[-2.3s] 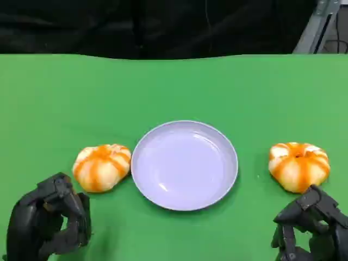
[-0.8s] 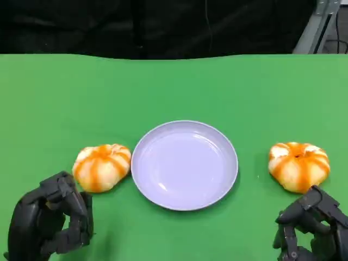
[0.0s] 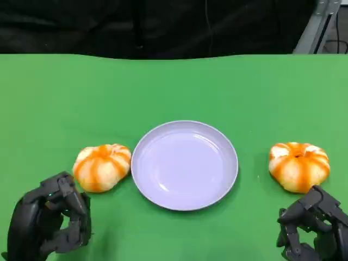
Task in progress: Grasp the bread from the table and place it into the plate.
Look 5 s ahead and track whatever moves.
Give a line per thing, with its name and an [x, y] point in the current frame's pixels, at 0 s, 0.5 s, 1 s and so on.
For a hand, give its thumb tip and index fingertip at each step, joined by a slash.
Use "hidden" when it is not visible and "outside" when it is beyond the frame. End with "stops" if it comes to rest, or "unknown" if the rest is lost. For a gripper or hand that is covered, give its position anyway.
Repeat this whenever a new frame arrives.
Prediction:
left robot hand: [84, 196]/[82, 216] [98, 204]/[103, 181] [111, 213]/[125, 145] [115, 196]/[127, 127] [110, 196]/[123, 133] [103, 198]/[117, 146] [101, 194]/[113, 146] [99, 191]/[109, 147] [98, 192]/[112, 151] [97, 193]/[114, 153] [101, 193]/[115, 152]

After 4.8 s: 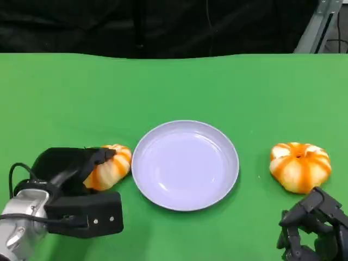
orange-striped bread roll: [103, 167] [104, 167] [105, 167] [105, 166] [101, 151] [103, 130] [135, 129] [169, 138] [181, 149] [188, 169] [189, 172]
left robot hand: [98, 193]/[115, 152] [106, 192]/[116, 152] [106, 187]/[117, 156] [106, 186]/[116, 161] [102, 173]/[111, 149] [102, 155]/[112, 131] [130, 154]/[146, 131] [163, 162]/[180, 141] [171, 169]/[192, 150] [169, 180]/[201, 156] [184, 176]/[202, 130]
right robot hand: [290, 227]/[279, 246] [290, 227]/[280, 247] [291, 227]/[280, 247] [291, 227]/[281, 247] [292, 227]/[281, 246] [292, 226]/[281, 245] [290, 225]/[280, 244] [287, 225]/[277, 244] [282, 226]/[272, 244] [276, 227]/[267, 243] [276, 227]/[267, 243]

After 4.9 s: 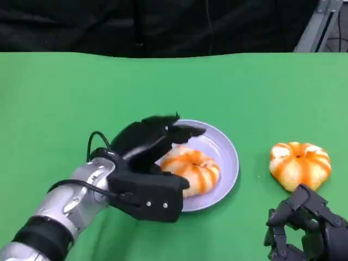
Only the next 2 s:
left robot hand: [186, 184]/[204, 130] [173, 145]/[191, 126] [119, 196]/[104, 170] [98, 225]/[78, 201] [95, 225]/[76, 204]
right robot hand: [276, 227]/[267, 243] [277, 226]/[268, 243] [283, 225]/[272, 242] [286, 226]/[275, 242] [289, 229]/[277, 246]

